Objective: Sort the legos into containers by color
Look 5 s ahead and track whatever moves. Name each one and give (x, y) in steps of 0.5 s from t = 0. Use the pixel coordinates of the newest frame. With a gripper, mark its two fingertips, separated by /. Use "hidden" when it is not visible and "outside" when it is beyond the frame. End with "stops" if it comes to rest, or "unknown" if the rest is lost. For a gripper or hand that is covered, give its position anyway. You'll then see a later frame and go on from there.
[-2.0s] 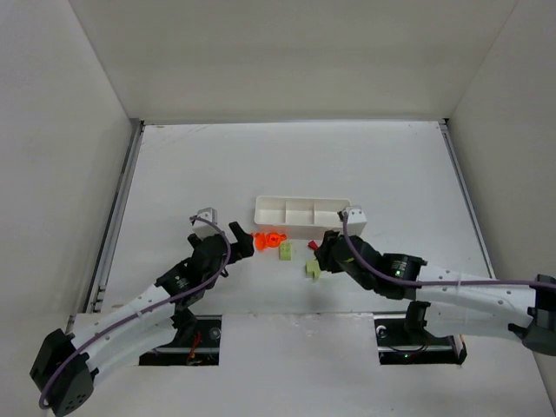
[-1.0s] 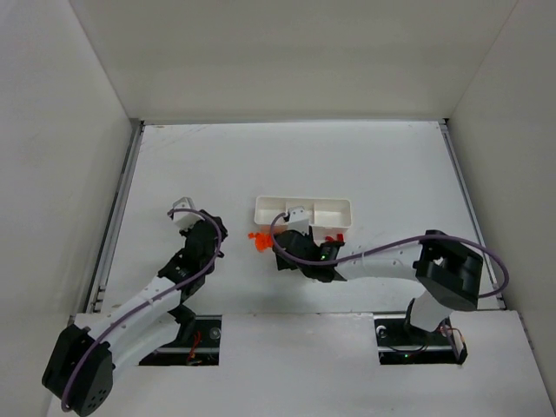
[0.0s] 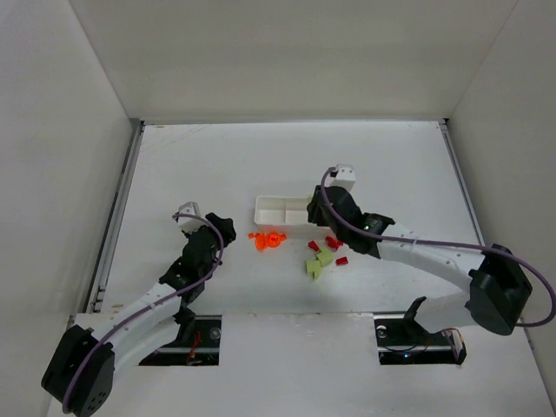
lime green square brick: (314, 201) (327, 216) (327, 214) stops
small lime green brick: (316, 270) (316, 270) (316, 270) hidden hidden (310, 266) (308, 263) hidden (314, 241) (330, 218) hidden
small lime green brick: (310, 267) (310, 267) (310, 267) (310, 267) (309, 267) (305, 265) (301, 259) (302, 250) (306, 244) (298, 248) hidden
robot's left gripper: (216, 224)/(229, 219) (226, 226)/(239, 222) (230, 226)/(243, 223) (248, 231)/(260, 229) (262, 244)/(279, 241) (274, 255)/(291, 251) (285, 256)/(300, 251) (293, 248)/(301, 245) (297, 244)/(304, 241) (292, 243)/(299, 240) (301, 222)/(309, 220)
robot's right gripper: (309, 207)/(319, 208) (328, 206)/(343, 208) (321, 237)/(331, 237) (307, 273)/(324, 268) (313, 275)/(323, 272) (312, 270)/(317, 269) (305, 265)/(310, 264) (301, 257)/(306, 256) (309, 250)/(313, 250) (334, 221)/(338, 221) (335, 215)/(349, 216)

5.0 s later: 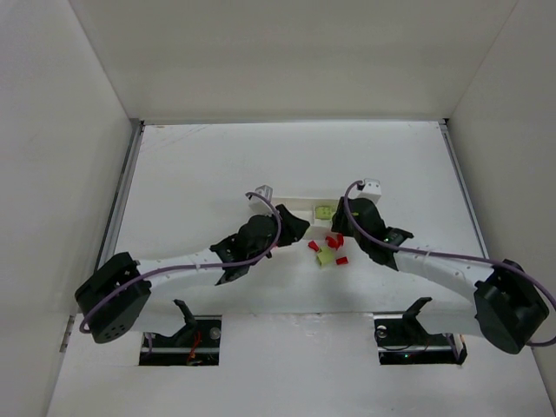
lime green block: (326, 258) (326, 258) (326, 258) hidden hidden (311, 260) (314, 257) hidden (314, 255) (312, 252) hidden
small lime green brick: (323, 253) (323, 253) (323, 253) hidden hidden (309, 255) hidden hidden (312, 251) (310, 249) hidden
robot's left gripper: (299, 224)/(307, 223) (321, 204)/(330, 204) (318, 206)/(332, 207) (296, 207)/(312, 208) (275, 250)/(289, 250) (281, 257)/(296, 255) (292, 263)/(308, 266) (302, 255)/(317, 262) (296, 258)/(305, 262) (296, 259)/(312, 267) (296, 252)/(310, 261)
robot's right gripper: (334, 216)/(348, 218) (352, 219)/(356, 221) (330, 238)/(348, 239) (317, 257)/(337, 255) (314, 252)/(332, 251) (312, 249)/(319, 250) (320, 245)/(332, 247) (320, 245)/(332, 247) (325, 245)/(327, 246) (315, 259)/(317, 259) (322, 250)/(324, 250)

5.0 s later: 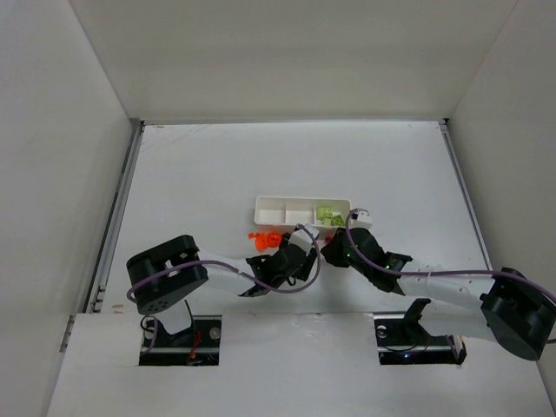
lime green block: hidden hidden (310, 245) (309, 244) (312, 246) (313, 247) (315, 243) (340, 258) (331, 272) (331, 273) hidden
robot's left gripper: (298, 253)/(311, 261) (302, 248)/(314, 257) (303, 251)/(311, 257) (304, 246)/(312, 252) (307, 250)/(315, 257) (308, 245)/(316, 252) (309, 244)/(317, 251) (302, 241)/(310, 247) (298, 229)/(306, 234) (297, 219)/(306, 223) (299, 218)/(308, 221)
robot's right gripper: (322, 250)/(324, 250) (321, 251)/(327, 252) (319, 243)/(334, 245) (320, 227)/(332, 230) (312, 232)/(323, 236) (307, 238)/(312, 240) (314, 234)/(317, 235) (322, 215)/(325, 216) (328, 247)/(341, 249) (318, 267)/(340, 263) (317, 270)/(339, 266)

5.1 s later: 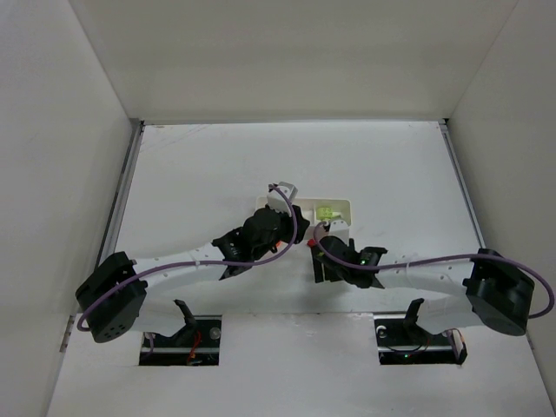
lime green block: hidden hidden hidden (354, 244) hidden (324, 214) (322, 215) (322, 215) hidden hidden (322, 215)
round orange lego: hidden hidden hidden (261, 242) (261, 242) (261, 242) (261, 242) hidden hidden hidden (279, 213)
robot's left gripper: (299, 218)/(308, 221) (289, 209)/(298, 211) (318, 199)/(327, 202) (321, 205)/(339, 210) (277, 200)/(294, 203) (242, 224)/(257, 224) (255, 245)/(263, 246) (262, 242)/(268, 244) (263, 237)/(265, 238) (271, 209)/(275, 209) (274, 199)/(277, 199)
robot's right gripper: (317, 271)/(338, 267) (316, 274)/(326, 271) (343, 238)/(353, 240) (352, 234)/(361, 237) (336, 207)/(346, 209) (326, 204)/(339, 206) (330, 201)/(341, 203) (318, 223)/(324, 223) (315, 213)/(322, 213) (315, 215)/(319, 215) (313, 225)/(316, 225)

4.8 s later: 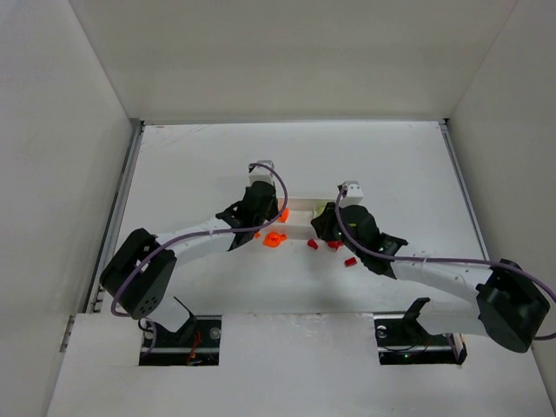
red slope brick: (313, 245) hidden hidden (301, 235) hidden hidden (310, 219) stops
round orange lego: (282, 214) (274, 212) stops
round orange lego: (273, 240) (273, 240) (273, 240) (273, 240) (273, 240) (273, 240) (273, 240) hidden hidden hidden (272, 222)
robot's left gripper: (275, 200)/(277, 200) (269, 206)/(274, 206) (246, 229)/(260, 228) (241, 234)/(255, 233) (243, 235)/(254, 234) (247, 237)/(254, 237) (261, 241)/(272, 242) (269, 236)/(280, 238) (269, 236)/(280, 238) (269, 235)/(279, 237) (264, 232)/(273, 234)
robot's right gripper: (313, 220)/(316, 220) (304, 245)/(319, 242) (305, 247)/(318, 245) (303, 245)/(306, 245) (300, 215)/(312, 214) (303, 214)/(317, 213) (307, 222)/(322, 221) (312, 225)/(329, 225) (319, 238)/(336, 239) (322, 245)/(339, 245) (320, 242)/(335, 242)

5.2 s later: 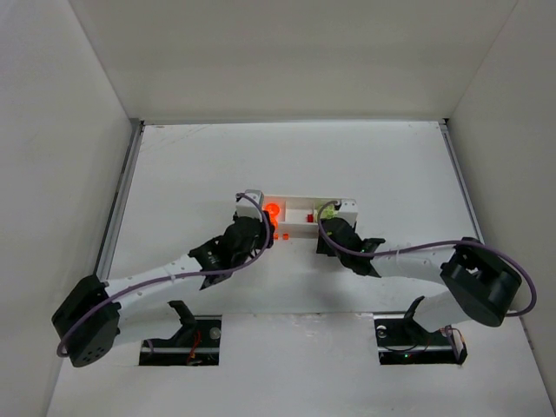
red arch brick: hidden hidden (318, 232) (307, 213) (296, 216) stops
round orange lego: (272, 222) (278, 211) (281, 208) stops
robot's left gripper: (263, 225)/(273, 226) (266, 206)/(275, 206) (267, 202)/(278, 203) (257, 206)/(270, 206) (257, 234)/(268, 235) (267, 241)/(276, 243) (272, 236)/(281, 237) (276, 231)/(281, 232) (267, 223)/(272, 224) (262, 207)/(268, 207) (263, 205)/(275, 206)
robot's right gripper: (320, 240)/(335, 240) (322, 240)/(331, 240) (317, 239)/(322, 239) (304, 217)/(309, 217) (299, 209)/(312, 209) (336, 233)/(343, 234) (337, 240)/(352, 244) (335, 241)/(352, 245) (331, 237)/(346, 242) (333, 235)/(338, 236) (327, 240)/(332, 241)

